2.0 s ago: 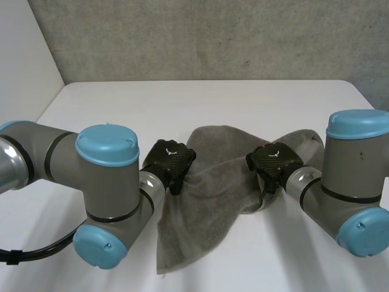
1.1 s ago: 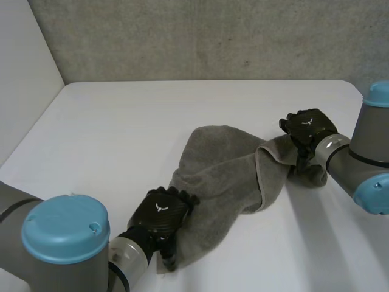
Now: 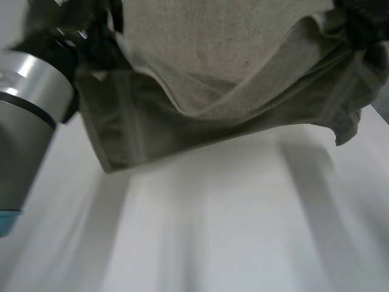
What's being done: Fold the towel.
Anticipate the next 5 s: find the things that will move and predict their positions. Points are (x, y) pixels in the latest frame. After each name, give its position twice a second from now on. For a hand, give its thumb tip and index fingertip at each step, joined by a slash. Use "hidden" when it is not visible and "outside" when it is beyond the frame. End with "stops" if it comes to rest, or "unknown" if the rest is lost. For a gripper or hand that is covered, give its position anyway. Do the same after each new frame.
gray towel: (225, 102) (216, 169) (216, 166) (216, 164) (217, 164) (218, 165) (219, 166) (218, 165) (217, 165) (224, 172) (231, 180)
left robot hand: (123, 63)/(118, 35) (128, 114)/(131, 91) (123, 129)/(126, 107) (118, 144)/(122, 122) (117, 149)/(120, 127) (117, 152)/(120, 130) (117, 154)/(120, 133) (119, 157)/(121, 135) (120, 160)/(122, 138) (118, 160)/(121, 138) (116, 160)/(119, 138)
right robot hand: (356, 44)/(343, 24) (319, 111)/(298, 92) (316, 147)/(294, 126) (312, 182)/(290, 160) (315, 205)/(292, 179) (319, 224)/(296, 195) (321, 232)/(299, 202) (320, 223)/(299, 199) (320, 214)/(300, 195) (325, 194)/(308, 181) (331, 174)/(316, 166)

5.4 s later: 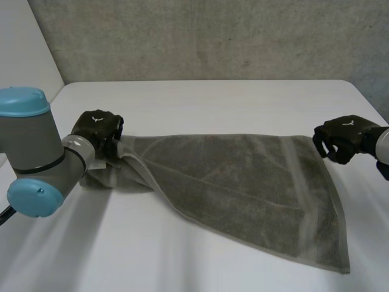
gray towel: (237, 186) (237, 186) (237, 186) (237, 185) (236, 183) (231, 174) (226, 165) (220, 160) stops
left robot hand: (114, 160)/(118, 138) (123, 161)/(126, 138) (126, 165)/(130, 141) (128, 167)/(131, 143) (128, 165)/(131, 141) (129, 156)/(132, 134) (130, 148)/(133, 126) (129, 132)/(132, 115) (121, 133)/(122, 90) (121, 150)/(132, 106) (126, 170)/(143, 132)
right robot hand: (335, 159)/(322, 155) (306, 216)/(274, 180) (318, 256)/(282, 223) (315, 264)/(277, 236) (312, 244)/(279, 226) (315, 201)/(288, 184) (317, 158)/(298, 141) (294, 144)/(278, 128) (306, 133)/(289, 97) (317, 143)/(297, 114) (315, 170)/(294, 136)

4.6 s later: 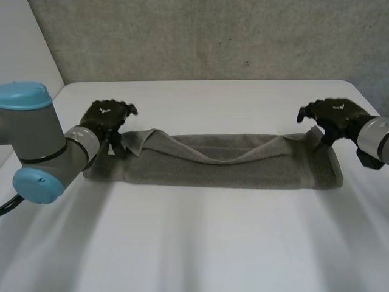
left robot hand: (121, 155)/(135, 112) (128, 174)/(145, 137) (119, 181)/(136, 144) (110, 188)/(128, 151) (106, 187)/(119, 162) (104, 179)/(117, 158) (102, 184)/(116, 161) (106, 181)/(119, 153) (107, 182)/(119, 157) stops
right robot hand: (319, 146)/(299, 120) (314, 176)/(293, 140) (313, 184)/(292, 145) (312, 192)/(292, 150) (323, 195)/(309, 171) (329, 185)/(315, 167) (338, 185)/(325, 160) (330, 191)/(316, 161) (329, 187)/(317, 162) (334, 165)/(324, 150) (331, 174)/(320, 156)

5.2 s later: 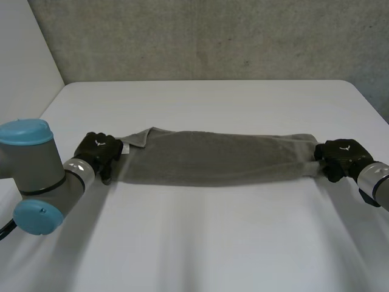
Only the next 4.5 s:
gray towel: (217, 158) (261, 164) (222, 168) (213, 167) (213, 167) (218, 167) (219, 173) (216, 180) stops
left robot hand: (106, 182)/(118, 158) (103, 169)/(115, 140) (112, 156)/(124, 125) (139, 157)/(154, 124) (156, 177)/(171, 144) (162, 186)/(178, 154) (151, 168)/(164, 135) (148, 149)/(157, 111) (168, 160)/(176, 120) (186, 189)/(199, 151)
right robot hand: (329, 177)/(318, 159) outside (201, 152)/(179, 130) (223, 156)/(191, 112) (258, 177)/(234, 145) (288, 189)/(272, 169) (243, 194)/(225, 176) (209, 194)/(186, 164) (239, 187)/(215, 139) (241, 195)/(223, 151)

